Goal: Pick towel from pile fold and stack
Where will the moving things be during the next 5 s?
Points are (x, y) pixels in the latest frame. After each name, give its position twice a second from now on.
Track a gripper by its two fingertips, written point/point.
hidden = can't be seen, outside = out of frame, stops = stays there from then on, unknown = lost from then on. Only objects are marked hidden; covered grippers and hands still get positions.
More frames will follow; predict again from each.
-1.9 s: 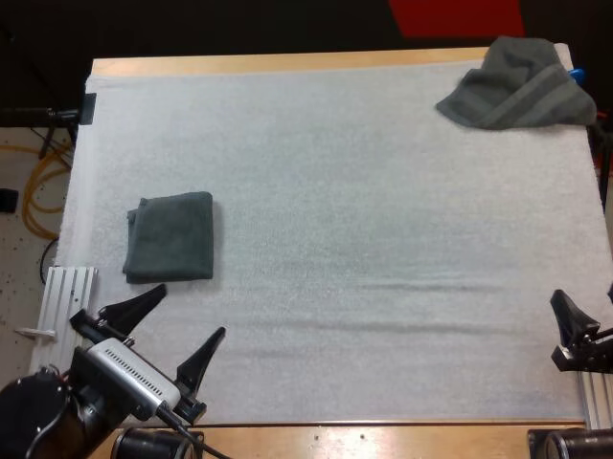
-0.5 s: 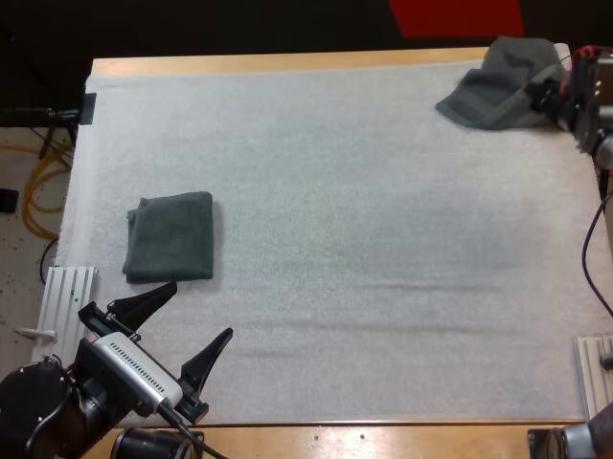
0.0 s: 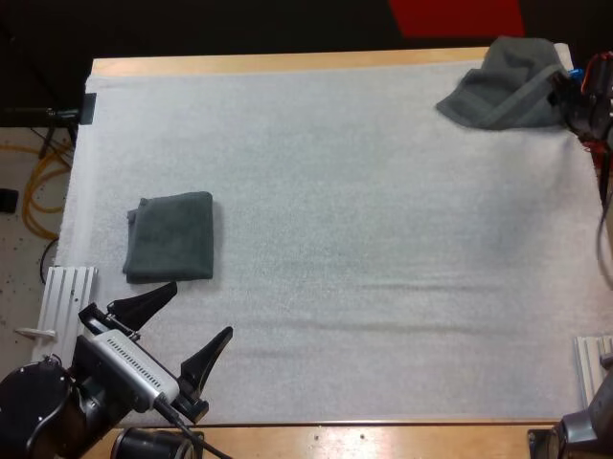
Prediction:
dark grey towel: (515, 89) (515, 88) (554, 80) (515, 123) (384, 228) (345, 267) (376, 247) (382, 238) stops
robot's right gripper: (562, 94)/(596, 114) (577, 97)/(578, 98) (608, 33)/(609, 33) (537, 70)/(538, 70) (370, 184)/(371, 184) (377, 204)/(377, 204) (419, 167)/(424, 165) (423, 170)/(464, 149) (456, 253)/(498, 232) (440, 303)/(477, 294) (419, 305)/(444, 301)

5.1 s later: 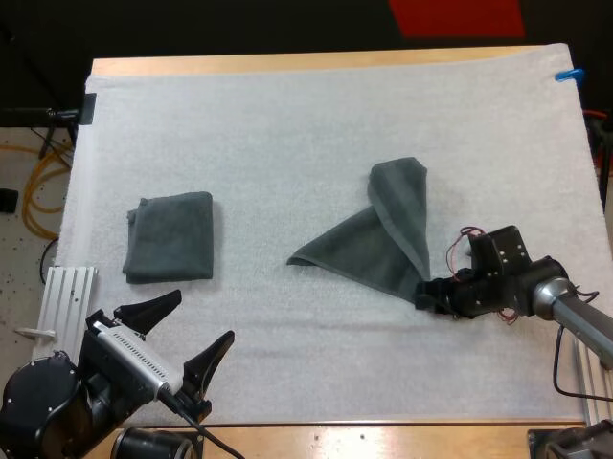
dark grey towel: (382, 238) (386, 238) (412, 272) (413, 273) (413, 274) (415, 274) (417, 274) (413, 255) (395, 234) (366, 255) (350, 247)
robot's left gripper: (181, 304)/(227, 336) (182, 308)/(228, 340) (220, 287)/(260, 315) (312, 280)/(349, 306) (337, 287)/(372, 314) (345, 297)/(364, 311) (345, 303)/(361, 315) (352, 295)/(353, 295) (307, 214)/(308, 214) (284, 229)/(285, 229) (305, 201)/(306, 201)
robot's right gripper: (421, 305)/(440, 302) (438, 303)/(440, 302) (482, 338)/(483, 338) (483, 341)/(485, 340) (484, 343)/(485, 343) (485, 344)/(486, 344) (485, 344)/(486, 344) (479, 310)/(480, 310) (482, 238)/(483, 238) (453, 284)/(455, 283) (416, 284)/(416, 283)

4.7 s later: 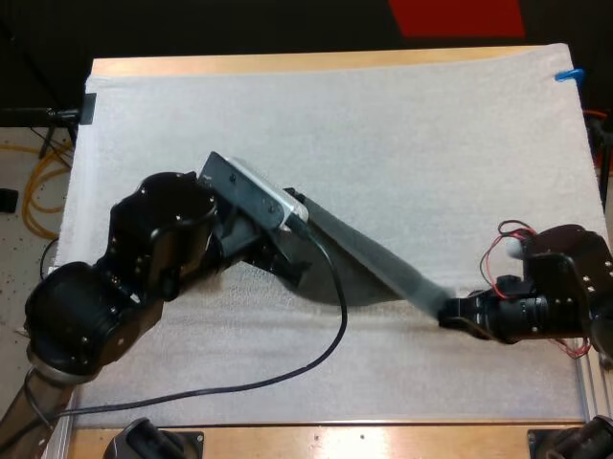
dark grey towel: (354, 263) (348, 236) (349, 246) (362, 291) (365, 299) (357, 272) (355, 254) (355, 254) (355, 251) stops
robot's left gripper: (299, 199)/(300, 199) (294, 196)/(295, 196) (249, 222)/(250, 222) (281, 272)/(282, 272) (278, 282)/(278, 282) (286, 198)/(287, 198) (295, 171)/(295, 171) (297, 169)/(303, 171) (282, 129)/(309, 139) (231, 150)/(264, 164) (202, 244)/(251, 257)
robot's right gripper: (444, 311)/(445, 311) (420, 246)/(421, 246) (421, 220)/(422, 221) (444, 277)/(445, 277) (453, 303)/(454, 304) (406, 230)/(407, 230) (430, 194)/(431, 194) (421, 197)/(422, 197) (423, 130)/(444, 137) (451, 166)/(485, 157) (485, 252)/(524, 243)

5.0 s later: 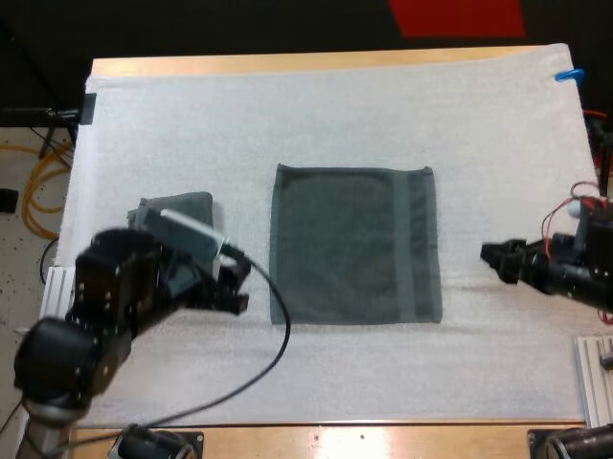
dark grey towel: (355, 246) (355, 246) (355, 246) (356, 246) (357, 246) (357, 246) (358, 246) (358, 247) (360, 257) (361, 265) (358, 244)
robot's left gripper: (202, 244)/(251, 257) (207, 299)/(251, 304) (209, 297)/(253, 303) (209, 298)/(253, 303) (216, 298)/(259, 304) (262, 309)/(298, 305) (280, 315)/(314, 306) (297, 316)/(319, 307) (300, 329)/(300, 329) (301, 328)/(301, 327) (303, 262)/(303, 262)
robot's right gripper: (485, 252)/(524, 243) (458, 311)/(489, 313) (434, 310)/(460, 318) (414, 310)/(437, 317) (431, 315)/(433, 315) (437, 310)/(439, 310) (437, 310)/(439, 310) (438, 310)/(439, 310) (445, 320)/(446, 320) (440, 301)/(442, 301) (423, 254)/(425, 255)

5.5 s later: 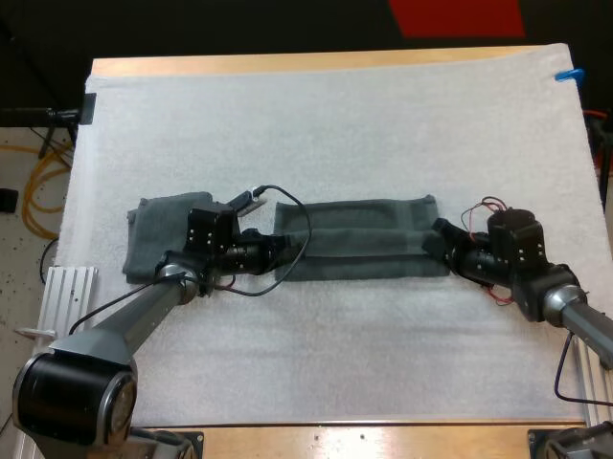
dark grey towel: (359, 241) (359, 241) (359, 240) (360, 240) (360, 240) (360, 240) (360, 240) (360, 240) (360, 240) (359, 240) (375, 238)
robot's left gripper: (307, 246)/(308, 246) (300, 250)/(300, 250) (300, 235)/(313, 228) (291, 179)/(304, 176) (251, 187)/(278, 191) (225, 269)/(256, 277) (211, 287)/(246, 292) stops
robot's right gripper: (434, 244)/(435, 245) (432, 244)/(433, 245) (416, 226)/(434, 232) (406, 198)/(433, 194) (432, 191)/(472, 175) (472, 251)/(518, 235) (463, 227)/(509, 215) (445, 230)/(480, 226) (427, 235)/(456, 233) (409, 241)/(433, 242) (430, 244)/(431, 244)

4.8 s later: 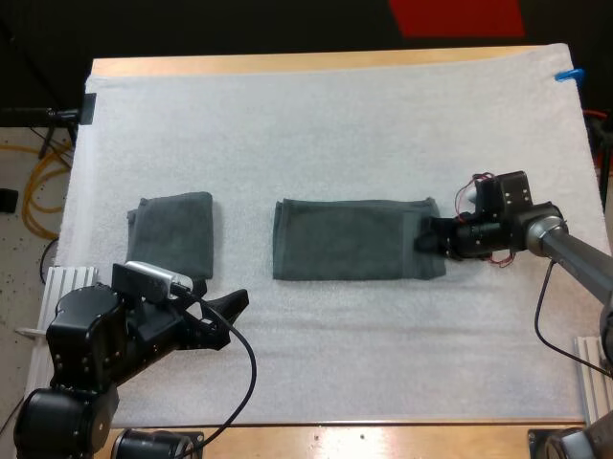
dark grey towel: (358, 240) (399, 234) stops
robot's left gripper: (209, 287)/(244, 291) (209, 287)/(244, 291) (209, 287)/(244, 291) (210, 287)/(245, 291) (212, 291)/(246, 295) (212, 291)/(246, 295) (217, 270)/(254, 272) (277, 246)/(313, 242) (330, 218)/(369, 211) (354, 239)/(391, 226) (371, 248)/(407, 236)
robot's right gripper: (418, 245)/(428, 246) (472, 231)/(473, 231) (480, 214)/(481, 214) (399, 227)/(400, 227) (388, 231)/(389, 230) (360, 231)/(390, 218) (390, 222)/(420, 191) (463, 260)/(506, 227) (496, 285)/(545, 256) stops

